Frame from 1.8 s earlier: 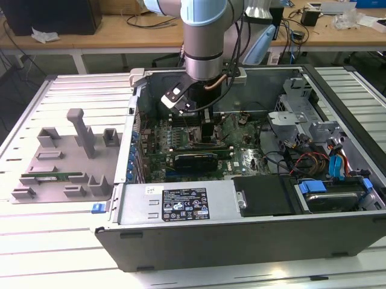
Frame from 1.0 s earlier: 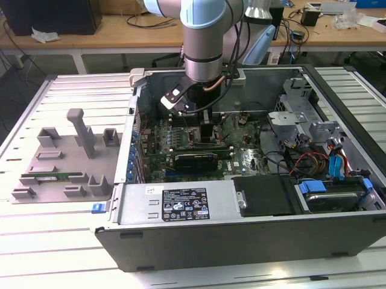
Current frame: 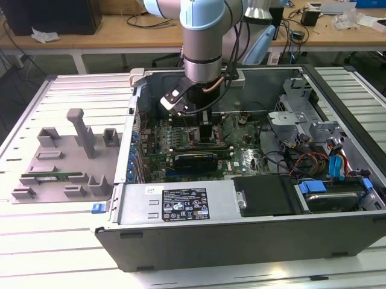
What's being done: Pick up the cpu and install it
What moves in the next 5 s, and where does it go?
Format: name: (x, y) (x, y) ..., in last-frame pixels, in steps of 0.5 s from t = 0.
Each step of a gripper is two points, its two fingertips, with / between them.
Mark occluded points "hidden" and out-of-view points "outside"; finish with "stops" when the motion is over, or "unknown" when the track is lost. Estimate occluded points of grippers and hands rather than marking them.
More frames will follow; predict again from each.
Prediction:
gripper: (205, 142)/(204, 131) (205, 143)/(204, 131) (205, 143)/(204, 131) (205, 143)/(204, 131) (205, 143)/(204, 131) (205, 144)/(203, 130) (205, 142)/(204, 129) (205, 140)/(204, 126) (205, 140)/(204, 126) (205, 137)/(204, 130) (204, 134)/(204, 134)

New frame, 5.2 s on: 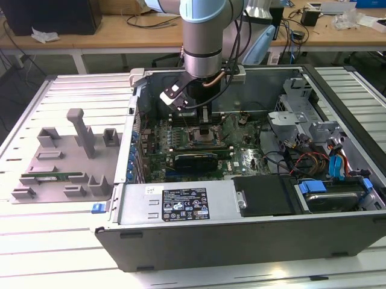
gripper: (204, 134)/(204, 134) (204, 135)/(204, 134) (204, 136)/(204, 135) (204, 136)/(204, 136) (204, 135)/(204, 134) (205, 131)/(205, 131) (205, 126)/(205, 126) (205, 123)/(205, 123) stops

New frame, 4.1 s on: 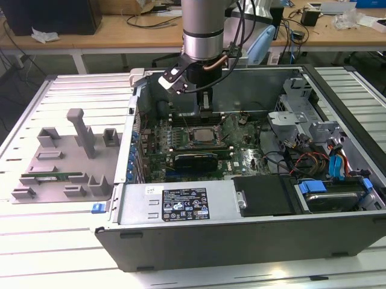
gripper: (205, 123)/(205, 123) (205, 123)/(205, 123) (205, 123)/(205, 123) (205, 123)/(205, 122) (205, 119)/(205, 119) (206, 117)/(206, 117) (212, 117)/(212, 117) (220, 117)/(220, 117) (226, 117)/(226, 117) (228, 116)/(228, 116) (233, 116)/(233, 116)

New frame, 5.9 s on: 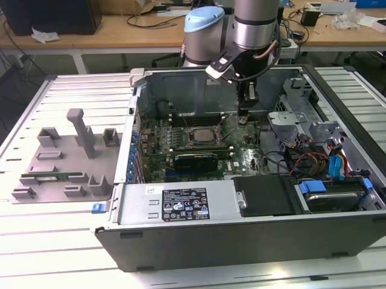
metal CPU socket load plate: (222, 126) (222, 126) (222, 126) (222, 126) (221, 126) (217, 126) (214, 125) (211, 125) (209, 128) (207, 131) (205, 133)
gripper: (242, 116)/(242, 116) (243, 118)/(243, 118) (242, 121)/(242, 121) (242, 122)/(242, 121) (241, 122)/(241, 122) (235, 122)/(235, 122) (227, 122)/(227, 122) (222, 122)/(222, 122) (222, 122)/(222, 122) (220, 122)/(220, 122) (218, 125)/(218, 125)

